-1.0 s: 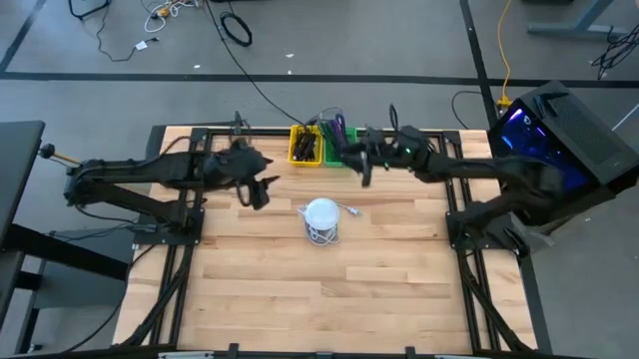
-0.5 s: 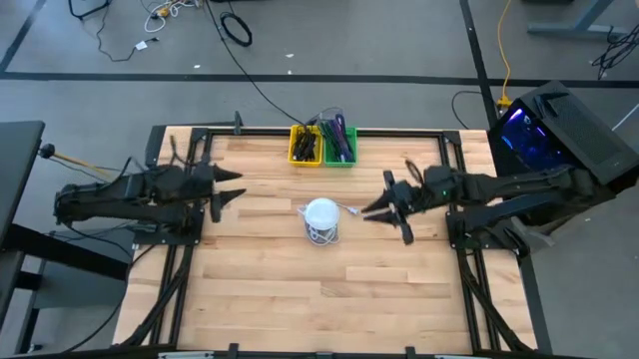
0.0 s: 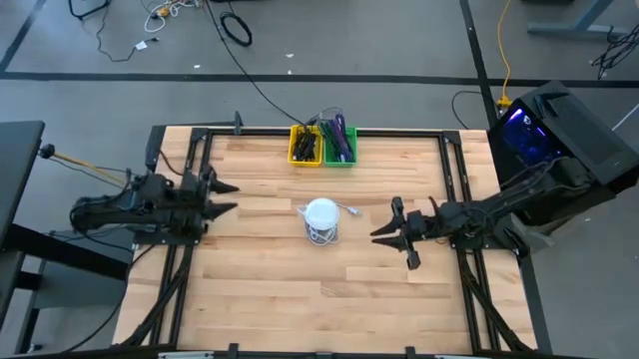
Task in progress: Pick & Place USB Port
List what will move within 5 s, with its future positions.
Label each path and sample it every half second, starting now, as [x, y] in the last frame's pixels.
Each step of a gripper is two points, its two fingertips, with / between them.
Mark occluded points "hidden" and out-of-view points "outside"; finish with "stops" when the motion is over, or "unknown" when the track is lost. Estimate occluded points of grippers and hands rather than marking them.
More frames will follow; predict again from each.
robot's left gripper: [239, 190]/[238, 204] [253, 200]/[253, 214] stops
robot's right gripper: [371, 240]/[369, 235] [381, 237]/[380, 232] [379, 229]/[379, 225] [383, 226]/[383, 221] [411, 196]/[410, 191] [457, 170]/[454, 166] [450, 173]/[448, 169] [422, 187]/[421, 183] [402, 204]/[402, 199] stops

